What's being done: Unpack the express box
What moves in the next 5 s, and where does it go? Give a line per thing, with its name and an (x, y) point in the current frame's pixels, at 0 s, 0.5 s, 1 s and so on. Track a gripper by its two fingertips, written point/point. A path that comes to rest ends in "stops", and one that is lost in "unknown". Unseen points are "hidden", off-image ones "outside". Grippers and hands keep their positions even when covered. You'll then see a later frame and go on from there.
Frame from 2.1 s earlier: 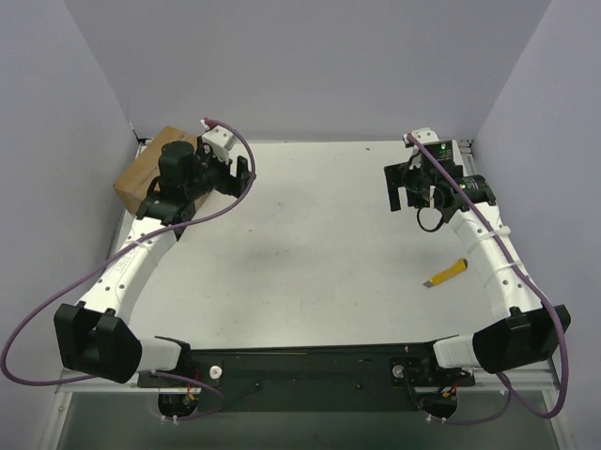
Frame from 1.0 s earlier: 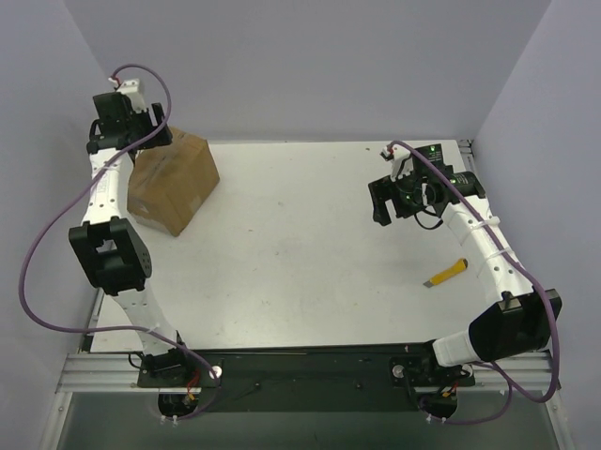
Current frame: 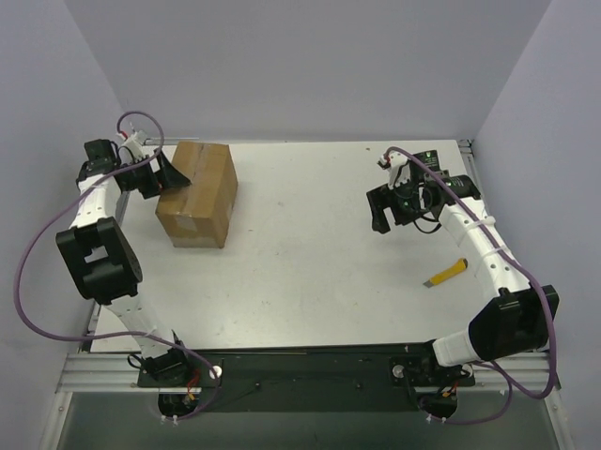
taped cardboard box: (198, 194) (256, 210) (262, 210) stops
yellow utility knife: (446, 273) (446, 273) (446, 273) (446, 273) (446, 273) (446, 273) (446, 273) (447, 274) (405, 265) (359, 259) (356, 262)
robot's left gripper: (174, 190)/(191, 182) (230, 222)/(244, 216) (213, 195)/(231, 199) (206, 169)/(227, 175) (199, 171)/(223, 179) (199, 171)/(223, 178) (199, 171)/(222, 178) (198, 169)/(222, 177) (198, 169)/(222, 177) (198, 170)/(222, 179) (202, 173)/(226, 182)
robot's right gripper: (373, 228)/(397, 216) (361, 221)/(383, 210) (429, 226)/(450, 228) (447, 264)/(460, 250) (449, 275)/(447, 260) (437, 259)/(432, 245) (445, 285)/(439, 275) (440, 281)/(436, 274) (394, 266)/(392, 261) (346, 271)/(347, 257) (361, 267)/(363, 242)

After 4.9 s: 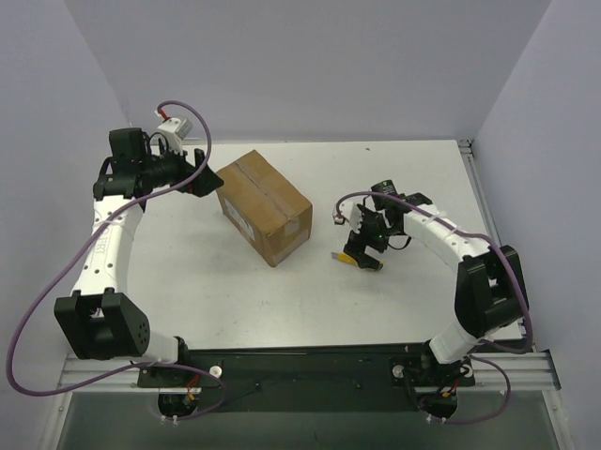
yellow utility knife: (356, 262) (358, 262) (358, 262) (354, 252) (336, 204) (328, 214) (327, 213) (330, 190) (319, 166) (321, 167) (328, 164)
robot's left gripper: (200, 172)/(224, 181) (207, 174)/(230, 184) (208, 174)/(231, 185) (233, 178)/(253, 196) (290, 184)/(296, 221) (318, 185)/(316, 221) (320, 200)/(318, 210) (316, 182)/(316, 182) (313, 175)/(313, 176) stops
robot's right gripper: (359, 267)/(365, 240) (364, 277)/(362, 257) (367, 273)/(367, 256) (369, 265)/(370, 259) (344, 219)/(347, 214) (334, 226)/(336, 222) (334, 228)/(336, 223) (347, 193)/(362, 176) (333, 179)/(344, 162) (317, 172)/(323, 162) (313, 174)/(314, 172)

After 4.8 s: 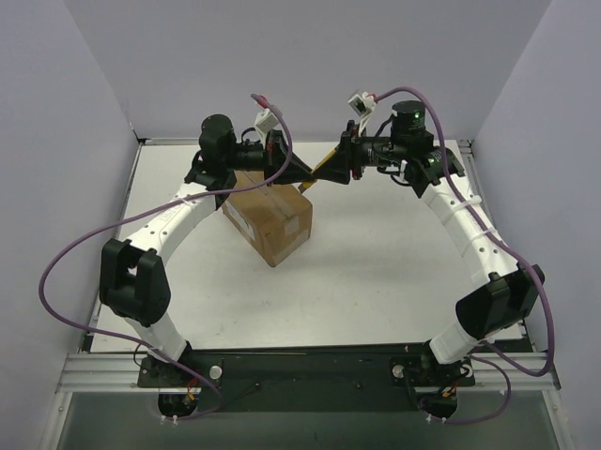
taped cardboard box: (263, 207) (263, 207) (263, 207) (266, 212) (274, 220) (285, 230) stops
yellow utility knife: (322, 167) (343, 158) (363, 148) (369, 158) (372, 167) (344, 165) (304, 161) (278, 166) (270, 171) (263, 177) (264, 179)
robot's left gripper: (315, 175)/(315, 176) (314, 172)/(314, 179) (231, 122)/(246, 128) (227, 156)/(239, 157) (237, 175)/(246, 175) (222, 175)/(233, 176) (240, 188)/(240, 188) (252, 195)/(252, 195) stops
robot's right gripper: (312, 174)/(315, 169) (316, 171)/(318, 169) (350, 148)/(353, 146) (360, 165)/(362, 163) (362, 170)/(365, 168) (341, 166)/(343, 164) (291, 165)/(294, 162) (265, 165)/(267, 163) (256, 167)/(259, 165) (250, 174)/(253, 172) (251, 174)/(254, 172)

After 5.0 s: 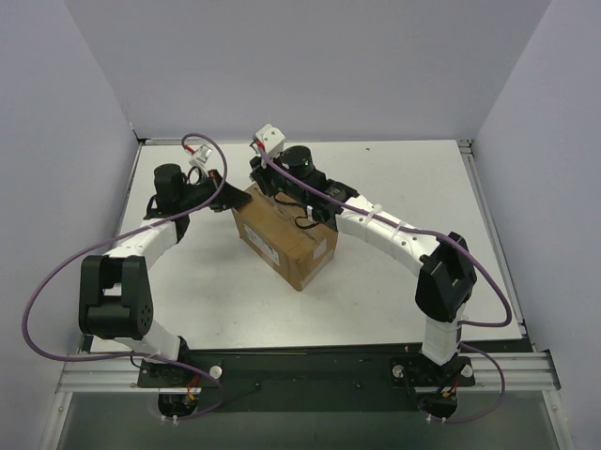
taped cardboard box: (285, 230) (285, 230) (285, 230) (285, 230) (287, 232) (290, 237) (293, 241) (295, 245) (295, 242) stops
yellow utility knife: (264, 179) (263, 183) (264, 185) (272, 192) (285, 201) hidden hidden hidden hidden (334, 157) (299, 202)
robot's left gripper: (251, 197)/(251, 197) (251, 196)/(251, 196) (250, 196)/(250, 196) (250, 195)/(250, 195) (253, 195)/(253, 195) (256, 196)/(256, 196) (260, 197)/(260, 197) (253, 238)/(253, 238) (283, 266)/(283, 266) (265, 229)/(265, 229) (270, 211)/(270, 211)
robot's right gripper: (251, 174)/(254, 172) (250, 180)/(253, 177) (251, 180)/(253, 177) (260, 187)/(263, 184) (276, 197)/(279, 194) (286, 208)/(289, 205) (303, 223)/(306, 220) (349, 199)/(352, 197) (313, 203)/(315, 201) (309, 170)/(312, 168) (287, 199)/(290, 197)

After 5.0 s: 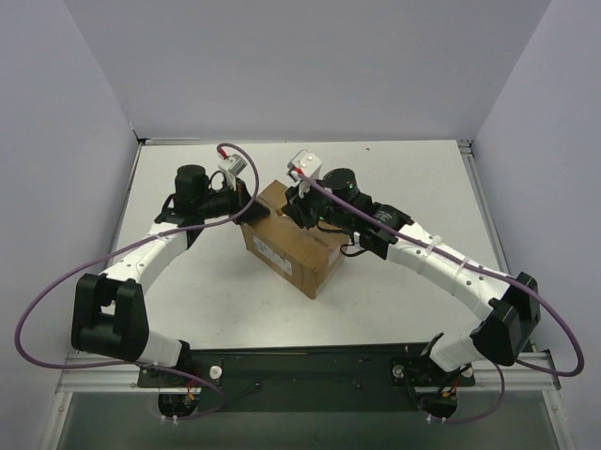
yellow utility knife: (294, 207) (297, 205) (294, 207) (295, 208) (305, 215) (314, 224) (327, 234) (337, 241) (359, 255) (385, 241) (386, 229)
robot's left gripper: (270, 211)/(270, 211) (270, 212)/(270, 212) (270, 212)/(270, 212) (270, 212)/(270, 212) (270, 212)/(270, 212) (270, 212)/(270, 212) (270, 212)/(270, 212) (270, 211)/(270, 211) (269, 210)/(269, 210) (262, 171)/(269, 176) (248, 174)/(264, 184)
robot's right gripper: (284, 207)/(287, 204) (285, 204)/(288, 201) (282, 205)/(285, 203) (284, 208)/(287, 205) (297, 217)/(300, 214) (304, 224)/(306, 221) (316, 235)/(319, 232) (329, 244)/(332, 241) (345, 255)/(348, 253) (384, 242)/(387, 240) (379, 230)/(382, 228)

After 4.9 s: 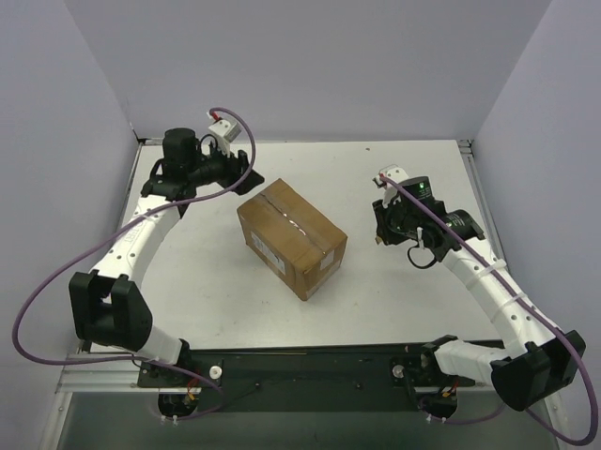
taped cardboard box: (293, 239) (293, 239) (291, 237) (275, 205) (283, 207) (321, 245) (348, 272) (348, 272) (347, 270) (333, 258) (315, 247)
yellow utility knife: (387, 230) (382, 225) (379, 227) (375, 218) (367, 200) (369, 199) (371, 198) hidden hidden (413, 203) (401, 212)
robot's left gripper: (248, 167)/(265, 178) (249, 192)/(264, 201) (250, 198)/(253, 199) (221, 187)/(221, 187) (235, 214)/(235, 214) (247, 230)/(251, 228) (253, 215)/(260, 217) (297, 216)/(303, 224) (307, 220)/(315, 225) (288, 210)/(294, 211) (265, 235)/(271, 236)
robot's right gripper: (379, 232)/(383, 231) (374, 228)/(378, 226) (370, 230)/(374, 229) (369, 224)/(372, 222) (357, 199)/(360, 198) (367, 192)/(371, 191) (378, 190)/(382, 189) (404, 194)/(408, 193) (408, 207)/(412, 206) stops

